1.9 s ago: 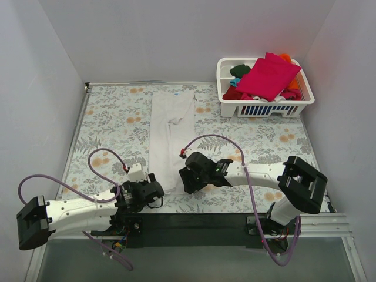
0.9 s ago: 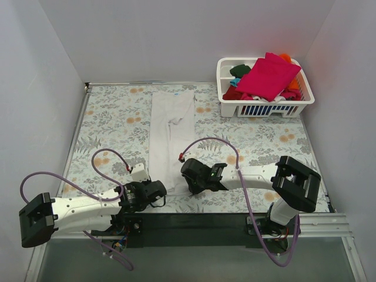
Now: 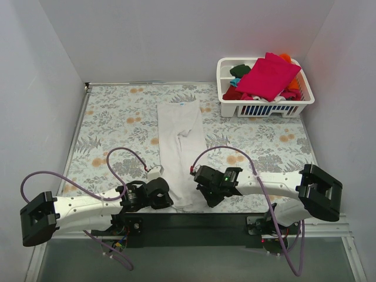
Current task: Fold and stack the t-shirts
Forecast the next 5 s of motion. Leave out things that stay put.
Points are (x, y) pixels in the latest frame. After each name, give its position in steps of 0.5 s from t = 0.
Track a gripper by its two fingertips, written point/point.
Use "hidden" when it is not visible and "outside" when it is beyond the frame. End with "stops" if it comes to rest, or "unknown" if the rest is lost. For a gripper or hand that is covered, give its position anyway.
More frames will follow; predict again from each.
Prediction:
white t-shirt: (183, 156) (183, 154) (182, 146) (182, 140) (182, 136) (180, 131) (179, 124) (179, 120) (179, 120) (179, 120) (184, 126)
robot's left gripper: (171, 202)/(173, 202) (175, 199)/(178, 198) (170, 179)/(172, 178) (169, 163)/(171, 162) (166, 153)/(168, 152) (167, 145)/(169, 144) (165, 133)/(167, 131) (154, 120)/(166, 113) (175, 131)/(188, 127) (175, 133)/(188, 130) (168, 135)/(182, 132)
robot's right gripper: (208, 205)/(210, 204) (203, 193)/(205, 192) (203, 171)/(204, 170) (198, 152)/(199, 152) (198, 138)/(199, 137) (196, 131)/(198, 130) (193, 116)/(194, 116) (196, 116)/(207, 111) (200, 130)/(210, 125) (198, 133)/(206, 130) (203, 137)/(204, 137)

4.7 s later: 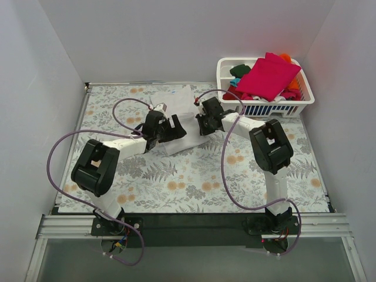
white t-shirt: (179, 120) (187, 131) (190, 143) (190, 149) stops
robot's left gripper: (172, 136)/(186, 132) (165, 137)/(179, 133) (156, 151)/(171, 147) (157, 156)/(170, 153) (159, 151)/(171, 148) (162, 149)/(171, 147) (168, 147)/(170, 147) (171, 143)/(173, 143) (177, 135)/(178, 135) stops
robot's right gripper: (200, 134)/(202, 133) (206, 145)/(208, 145) (205, 169)/(207, 169) (204, 164)/(214, 161) (204, 155)/(214, 152) (201, 150)/(209, 148) (201, 151)/(203, 150) (203, 147)/(205, 147) (208, 147)/(210, 147) stops

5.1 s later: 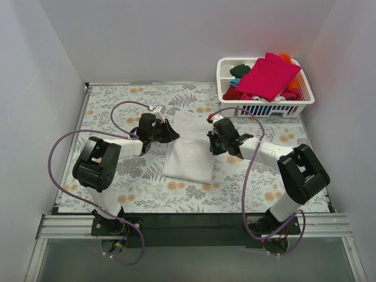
white t-shirt: (191, 147) (190, 146) (191, 145) (191, 145) (191, 145) (191, 145) (191, 145) (191, 145) (192, 150) (198, 167) (196, 180)
robot's left gripper: (178, 135)/(179, 135) (176, 133)/(178, 133) (175, 133)/(177, 133) (159, 129)/(172, 127) (156, 157)/(169, 153) (159, 165)/(172, 162) (160, 169)/(172, 165) (162, 172)/(167, 171) (165, 178)/(167, 178) (172, 189)/(173, 189) (176, 200)/(177, 200)
robot's right gripper: (210, 149)/(212, 149) (210, 146)/(212, 145) (210, 145)/(212, 145) (208, 143)/(219, 139) (203, 166)/(217, 162) (200, 176)/(213, 172) (200, 176)/(212, 173) (203, 176)/(211, 174) (207, 180)/(209, 179) (213, 198)/(214, 198) (216, 212)/(217, 211)

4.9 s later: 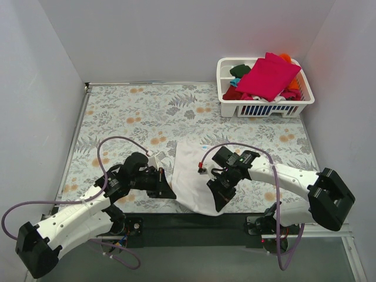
white t-shirt: (197, 177) (193, 192) (192, 190) (193, 184) (192, 177) (189, 169) (187, 160) (188, 160) (190, 173) (189, 176) (190, 177)
robot's left gripper: (175, 197)/(177, 197) (174, 212)/(174, 212) (178, 197)/(178, 197) (181, 186)/(182, 186) (177, 175)/(178, 174) (172, 165)/(173, 165) (169, 157)/(171, 157) (174, 169)/(176, 169) (171, 188)/(172, 188) (168, 181)/(169, 181) (167, 174)/(169, 174)
robot's right gripper: (216, 211)/(217, 210) (212, 216)/(213, 215) (210, 200)/(210, 199) (212, 183)/(213, 182) (207, 171)/(208, 171) (203, 160)/(204, 159) (201, 152)/(202, 151) (206, 174)/(207, 173) (216, 192)/(216, 191) (211, 177)/(212, 177) (212, 167)/(213, 167)

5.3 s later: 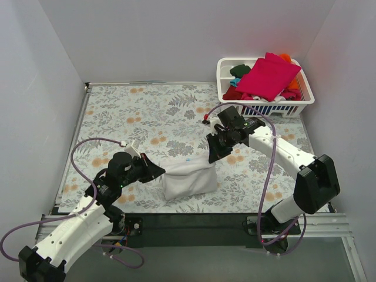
robot's left gripper: (164, 170)/(165, 170) (160, 166)/(162, 165) (146, 164)/(158, 159) (148, 160)/(165, 154) (151, 170)/(166, 164) (155, 172)/(169, 166) (161, 167)/(172, 163) (165, 163)/(176, 161) (166, 167)/(178, 165) (168, 167)/(176, 165) (171, 167)/(179, 166)
robot's right gripper: (209, 161)/(210, 161) (204, 157)/(205, 157) (198, 151)/(207, 147) (203, 151)/(217, 145) (198, 163)/(210, 159) (199, 166)/(203, 165) (203, 168)/(204, 167) (208, 168)/(209, 168) (213, 173)/(214, 172) (208, 171)/(220, 168) (208, 171)/(221, 167)

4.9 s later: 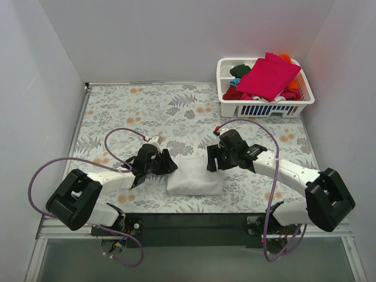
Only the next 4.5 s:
white t-shirt: (194, 176) (197, 180) (197, 180) (197, 180) (197, 180) (187, 174) (171, 167) (151, 158) (125, 150) (116, 149)
robot's left gripper: (170, 167)/(177, 166) (172, 165)/(184, 164) (167, 175)/(182, 173) (176, 180)/(188, 176) (181, 180)/(189, 176) (180, 174)/(182, 173) (163, 161)/(165, 161) (136, 156)/(139, 156) (109, 140)/(112, 140) (99, 139)/(102, 139)
robot's right gripper: (207, 168)/(220, 165) (211, 186)/(225, 183) (211, 184)/(225, 180) (211, 183)/(225, 180) (210, 184)/(224, 180) (208, 176)/(224, 171) (217, 120)/(235, 117) (222, 98)/(239, 96) (222, 97)/(238, 93) (220, 99)/(235, 95)

